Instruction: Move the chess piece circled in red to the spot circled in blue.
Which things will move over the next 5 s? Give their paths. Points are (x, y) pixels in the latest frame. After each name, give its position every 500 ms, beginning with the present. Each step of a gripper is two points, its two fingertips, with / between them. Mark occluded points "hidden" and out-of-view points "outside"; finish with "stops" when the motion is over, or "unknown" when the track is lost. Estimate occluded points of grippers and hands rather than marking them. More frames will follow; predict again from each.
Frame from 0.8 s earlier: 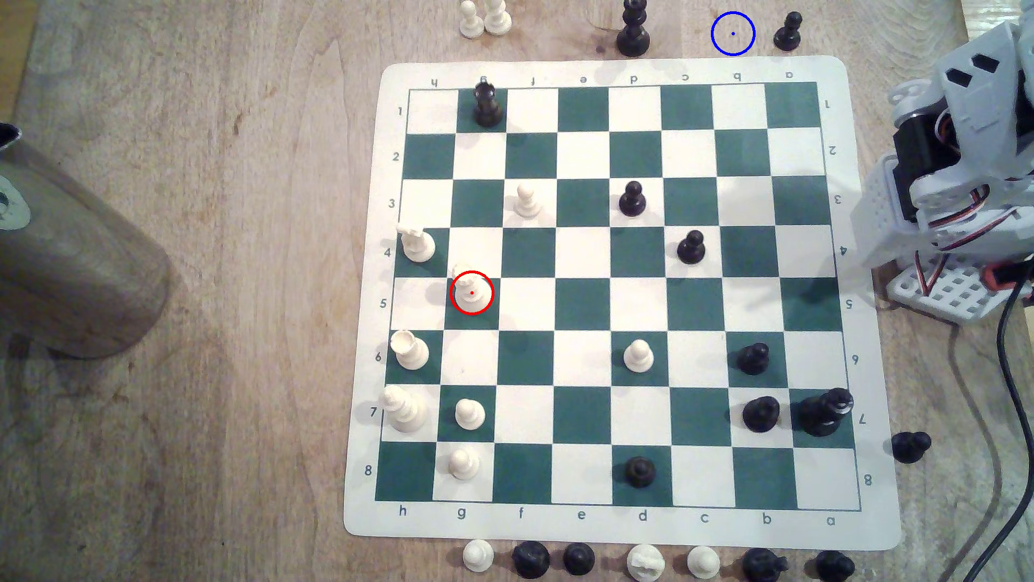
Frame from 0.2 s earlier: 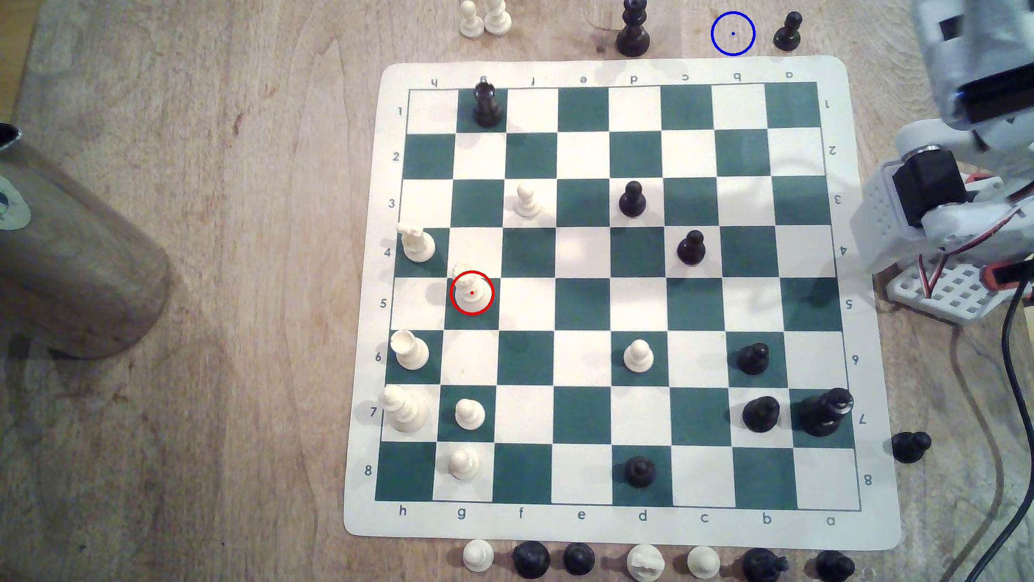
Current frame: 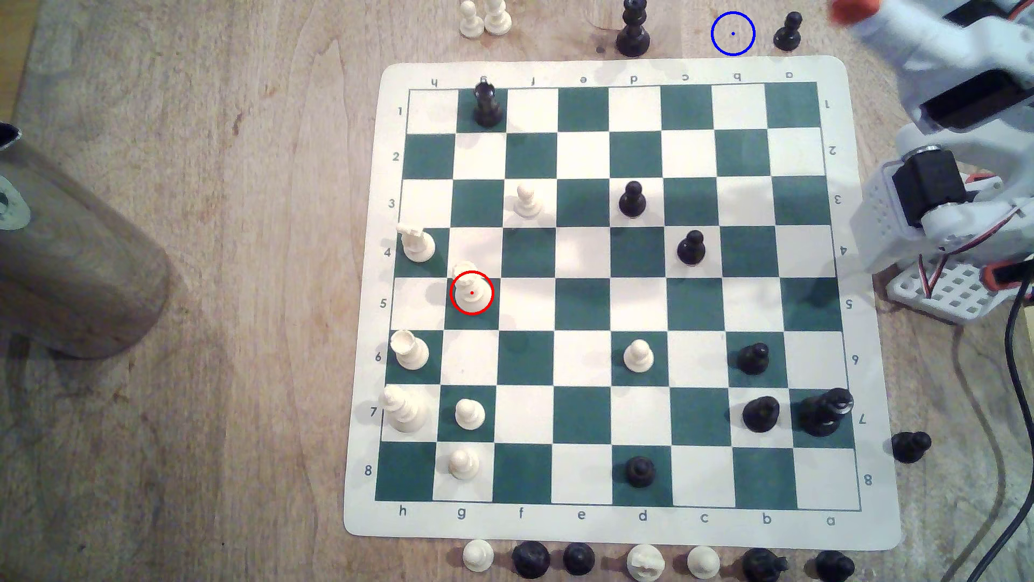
white chess piece: (470, 291) (470, 291) (470, 291) (470, 291) (470, 291) (470, 291) (470, 291) (470, 290) (464, 272) (448, 207) hidden
gripper: (796, 25)/(796, 25) (683, 198)/(681, 191) (576, 267)/(568, 233) (498, 281)/(497, 240) (469, 281)/(470, 243) (463, 281)/(465, 251) (465, 284)/(466, 257) (466, 291)/(467, 277) (460, 284)/(461, 271) (490, 170)/(492, 155) outside

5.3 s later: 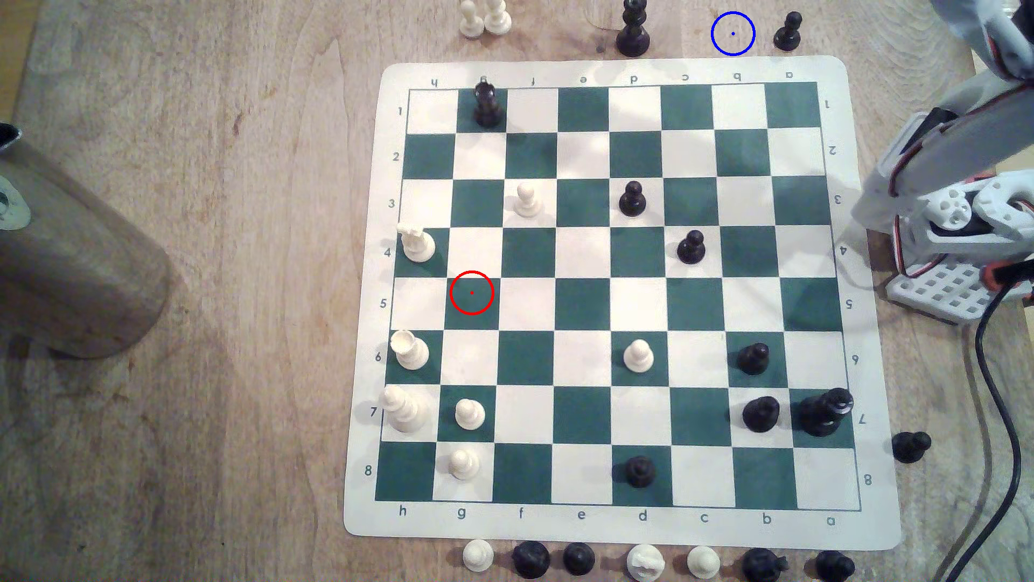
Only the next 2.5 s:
white chess piece: hidden hidden (743, 2) (739, 13) (734, 27) (734, 29)
gripper: outside outside outside outside (725, 10)/(735, 3) (722, 16)/(732, 9)

